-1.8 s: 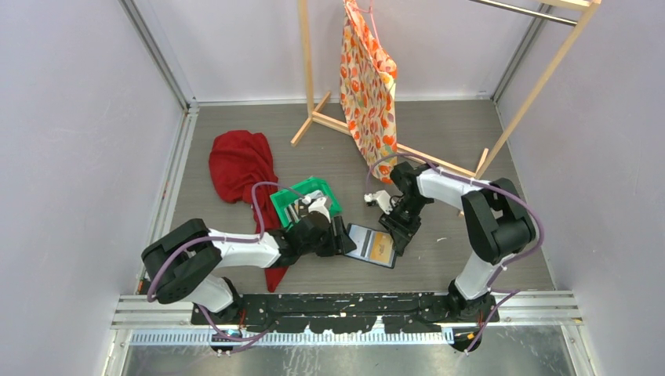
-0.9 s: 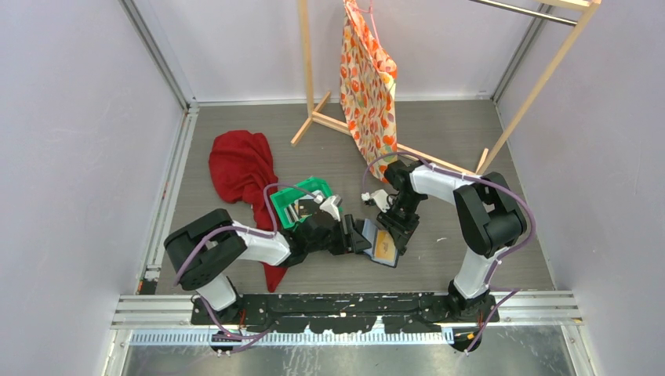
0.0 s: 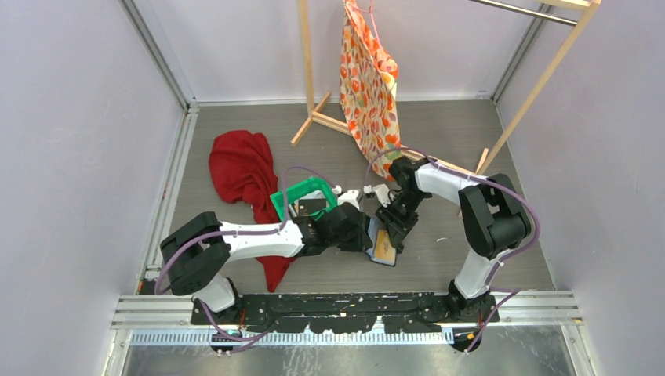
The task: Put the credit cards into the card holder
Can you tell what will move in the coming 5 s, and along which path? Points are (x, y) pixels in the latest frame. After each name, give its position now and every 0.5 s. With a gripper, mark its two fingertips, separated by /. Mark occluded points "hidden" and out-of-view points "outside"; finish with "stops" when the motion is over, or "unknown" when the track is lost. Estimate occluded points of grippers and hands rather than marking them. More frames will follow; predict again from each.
black card holder: (381, 243) (383, 246) hidden hidden (387, 251) (386, 252) stops
robot's left gripper: (365, 244)/(371, 244) (368, 240)/(374, 242) (369, 244)/(389, 260) (387, 257)/(406, 268) (387, 237)/(398, 244) (369, 237)/(382, 242) (368, 246)/(381, 250) stops
robot's right gripper: (394, 245)/(399, 240) (397, 226)/(405, 221) (402, 222)/(410, 218) (406, 224)/(412, 219) (412, 250)/(410, 232) (402, 255)/(401, 234) (400, 248)/(400, 243) (406, 244)/(406, 232) (409, 261)/(405, 242) (410, 259)/(409, 239) (405, 266)/(403, 247)

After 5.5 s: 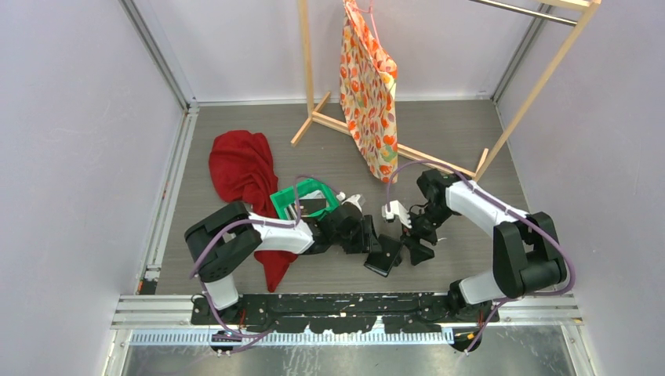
robot's left gripper: (370, 251)/(382, 250) (366, 254)/(378, 253) (363, 254)/(374, 251) (362, 254)/(372, 251) (366, 251)/(370, 250) (370, 252)/(375, 250) (361, 243)/(369, 242) (342, 231)/(352, 232) (355, 241)/(364, 246) (360, 247)/(370, 256) (362, 247)/(371, 257)
robot's right gripper: (412, 263)/(409, 245) (399, 266)/(395, 247) (388, 255)/(387, 242) (387, 242)/(387, 241) (392, 237)/(392, 237) (390, 253)/(388, 242) (394, 231)/(395, 218) (397, 239)/(406, 232) (394, 237)/(402, 232) (393, 239)/(401, 235) (399, 239)/(399, 239)

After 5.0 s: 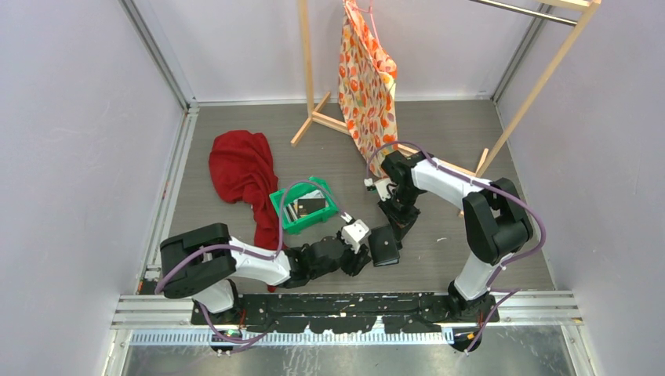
robot's left gripper: (362, 247)/(371, 257) (370, 232)/(378, 236) (376, 236)/(378, 236) stops
robot's right gripper: (399, 239)/(399, 239) (393, 226)/(393, 226) (387, 227)/(387, 227) (388, 236)/(388, 236) stops

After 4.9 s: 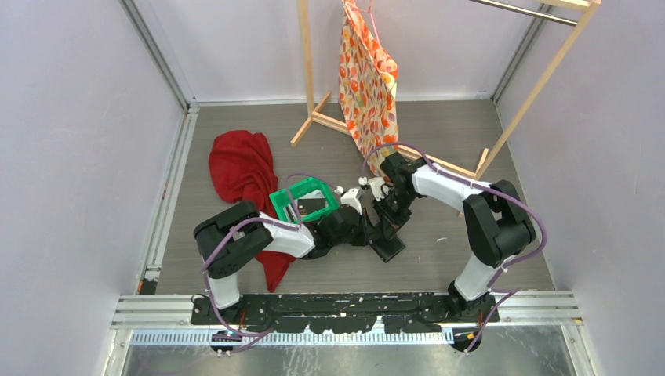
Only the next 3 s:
robot's left gripper: (380, 235)/(381, 235) (379, 235)/(380, 235) (376, 236)/(380, 236) (349, 213)/(363, 220) (270, 166)/(303, 176) stops
robot's right gripper: (387, 238)/(387, 238) (385, 242)/(385, 242) (386, 242)/(393, 235) (418, 221)/(436, 204) (449, 165)/(479, 161) (461, 146)/(495, 146) (465, 143)/(499, 145)

